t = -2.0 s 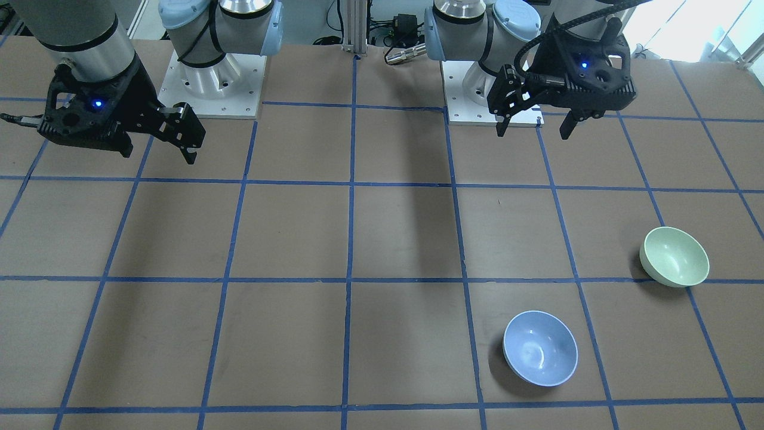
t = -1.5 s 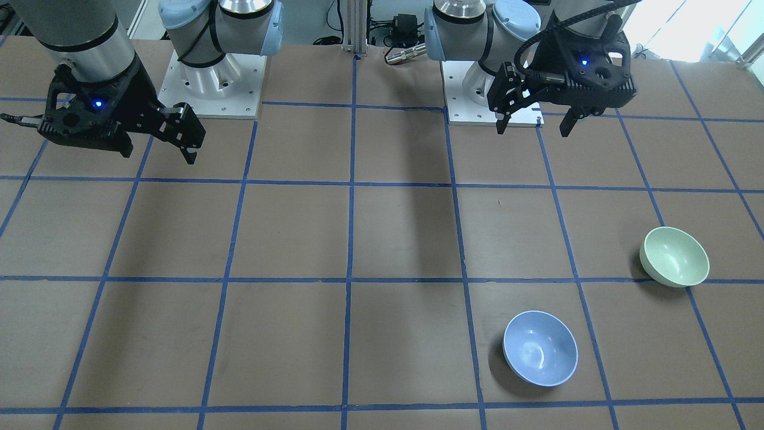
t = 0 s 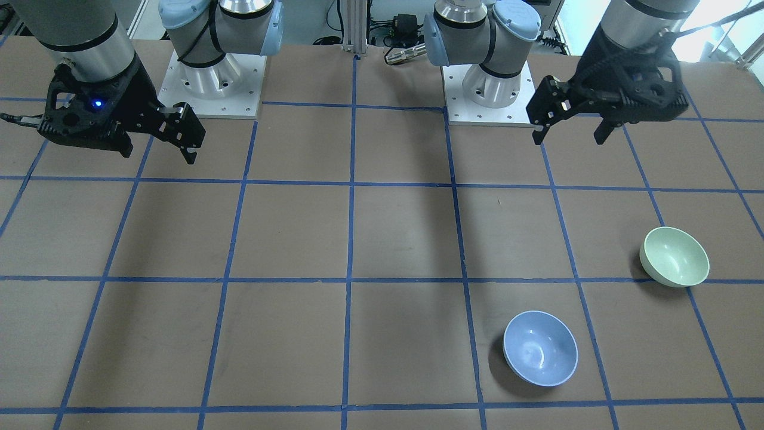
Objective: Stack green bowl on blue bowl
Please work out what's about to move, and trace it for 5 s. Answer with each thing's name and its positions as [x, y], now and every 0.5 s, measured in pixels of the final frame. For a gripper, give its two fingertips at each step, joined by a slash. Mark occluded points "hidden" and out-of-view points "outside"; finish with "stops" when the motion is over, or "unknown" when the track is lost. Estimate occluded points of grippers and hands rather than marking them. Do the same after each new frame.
robot's left gripper: [594, 142]/[538, 142] [666, 162]/[617, 162] [705, 188]/[663, 186] [730, 219]/[689, 215] [723, 243]/[685, 240] [709, 255]/[673, 252] [705, 261]/[670, 258] [700, 262]/[668, 259] [694, 265]/[666, 262] [682, 266]/[677, 265] [687, 263]/[687, 263]

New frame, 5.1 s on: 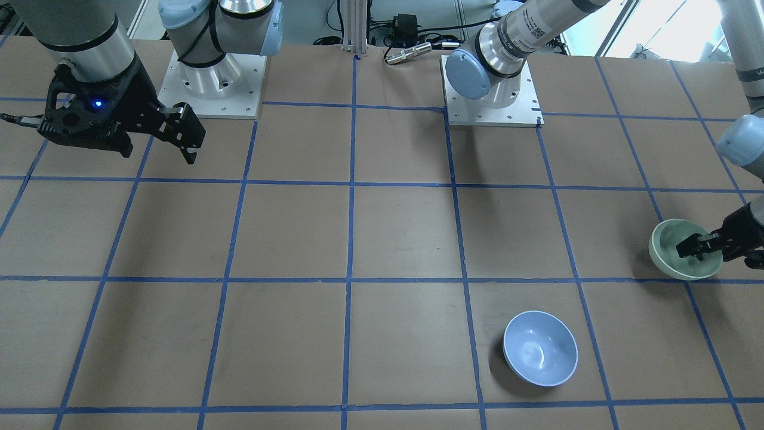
green bowl: [685, 250] [681, 251] [677, 253] [668, 257] [614, 290] [577, 323] [564, 338] [557, 340] [550, 342] [553, 345] [558, 347]
robot's left gripper: [689, 262]/[689, 262] [705, 256]/[705, 256] [707, 256]/[707, 256] [670, 274]/[670, 274] [616, 301]/[616, 301] [580, 334]/[580, 334] [562, 346]/[562, 346] [556, 347]/[556, 347] [561, 348]/[561, 348] [564, 344]/[563, 344] [584, 343]/[556, 345]

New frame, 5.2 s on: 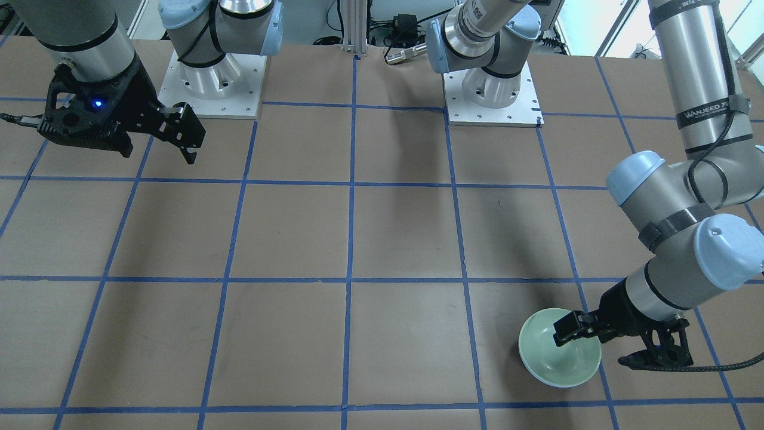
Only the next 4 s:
robot's left gripper: [596, 338]/[556, 341] [600, 327]/[557, 330] [598, 285]/[549, 289] [568, 210]/[512, 213] [564, 161]/[507, 162] [560, 149]/[504, 150] [559, 145]/[503, 145] stops

